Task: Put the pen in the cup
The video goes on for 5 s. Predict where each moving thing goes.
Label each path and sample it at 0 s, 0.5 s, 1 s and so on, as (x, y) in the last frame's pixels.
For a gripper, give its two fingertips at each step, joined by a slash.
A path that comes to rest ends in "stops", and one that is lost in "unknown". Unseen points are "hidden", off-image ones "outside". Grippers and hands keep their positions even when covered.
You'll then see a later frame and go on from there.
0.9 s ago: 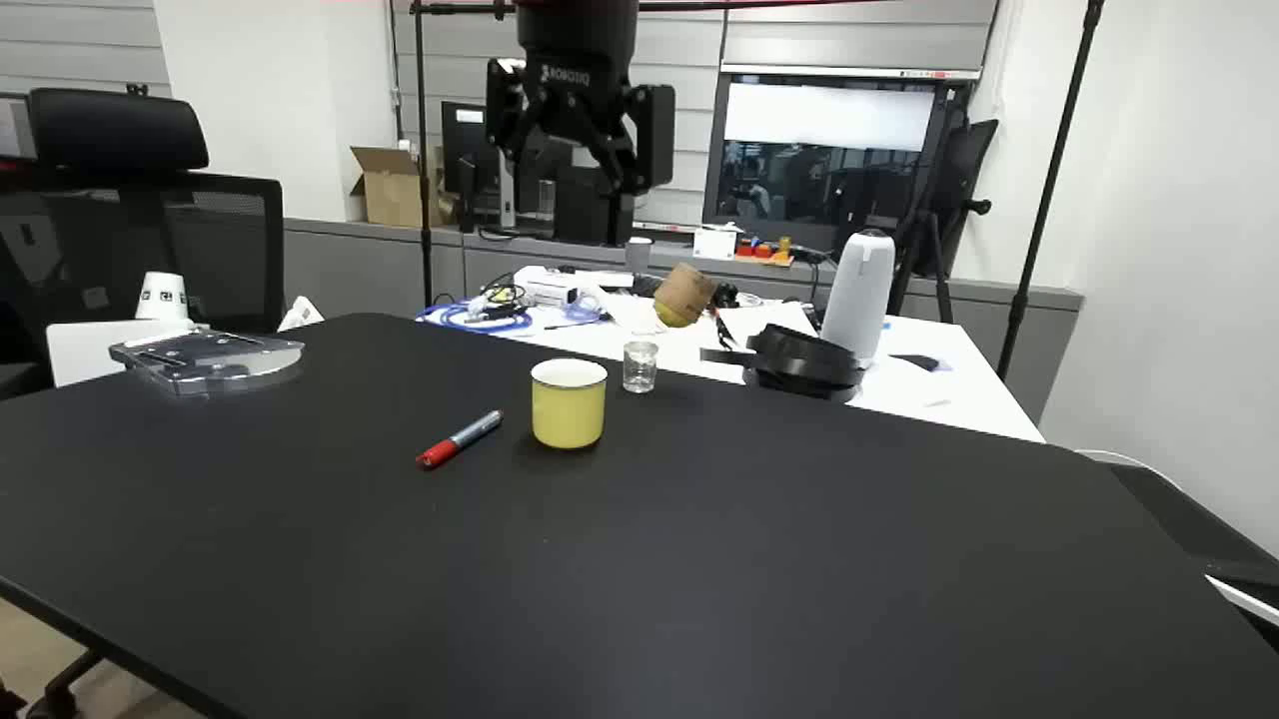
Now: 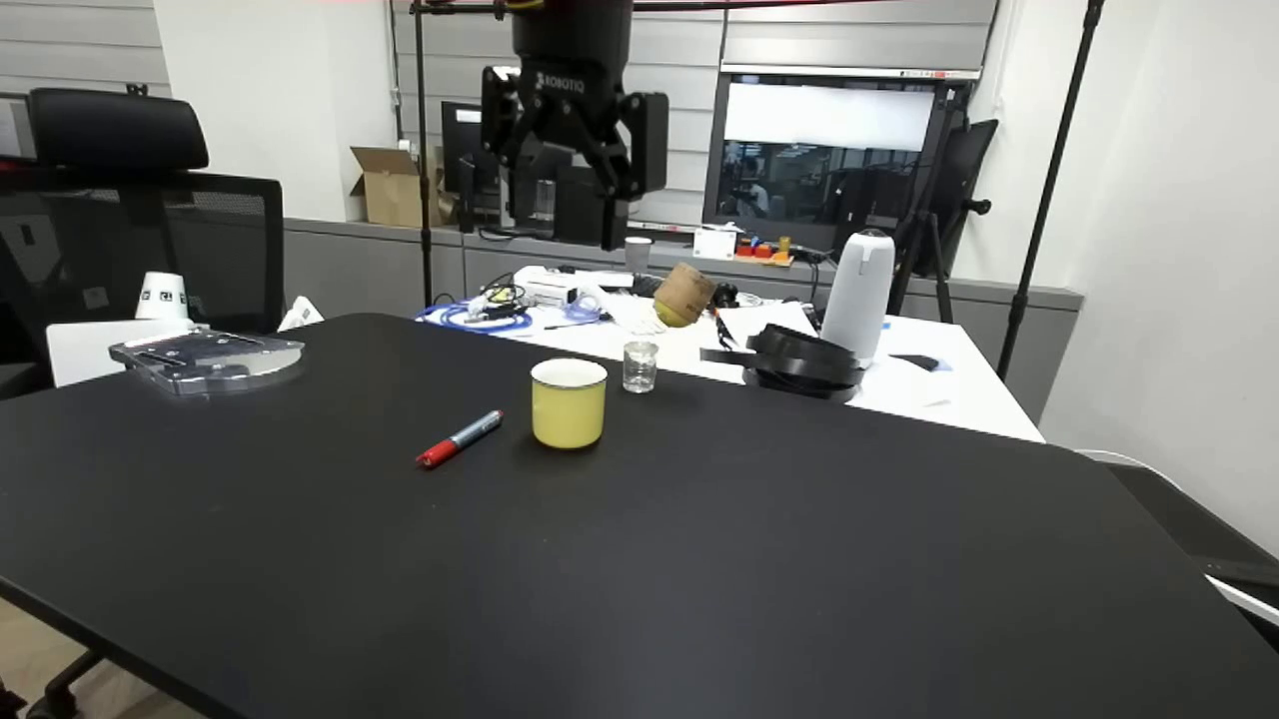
gripper: (612, 246)/(527, 219) (593, 325)/(512, 305) (539, 382)/(466, 367) (504, 413)/(440, 399) (486, 427)/(433, 412) (465, 434)/(419, 413) (455, 436)/(412, 408) (460, 438)/(418, 409) (469, 442)/(424, 414) (469, 461)/(425, 435) (464, 455)/(445, 444)

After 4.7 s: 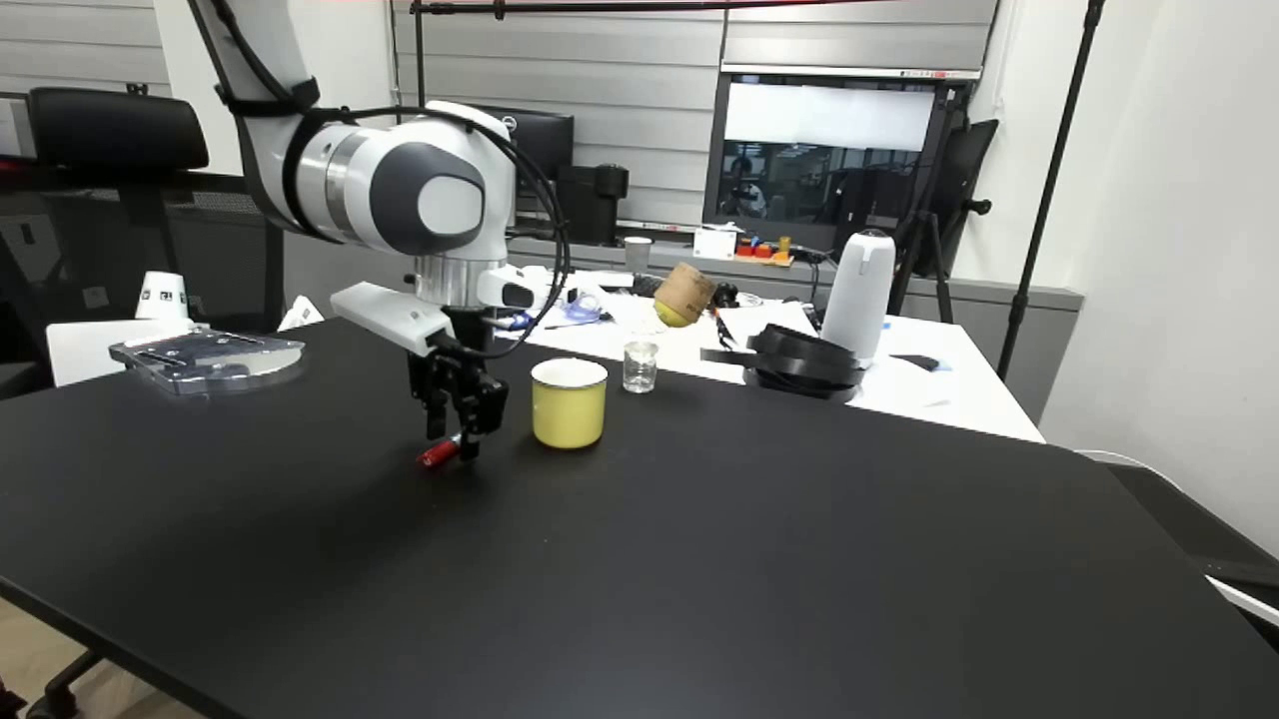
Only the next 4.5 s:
red and grey marker pen: (460, 439) (465, 411) (471, 382) (477, 355) (494, 349) (510, 344) (518, 351) (522, 351) (540, 360) (544, 365)
gripper: (469, 457)/(436, 437) (462, 454)/(452, 448) (470, 428)/(459, 422) (473, 365)/(461, 361) (496, 342)/(486, 336) (500, 353)/(491, 348) (506, 361)/(497, 356) (511, 358)/(502, 351) (529, 369)/(521, 361) (532, 373)/(524, 363)

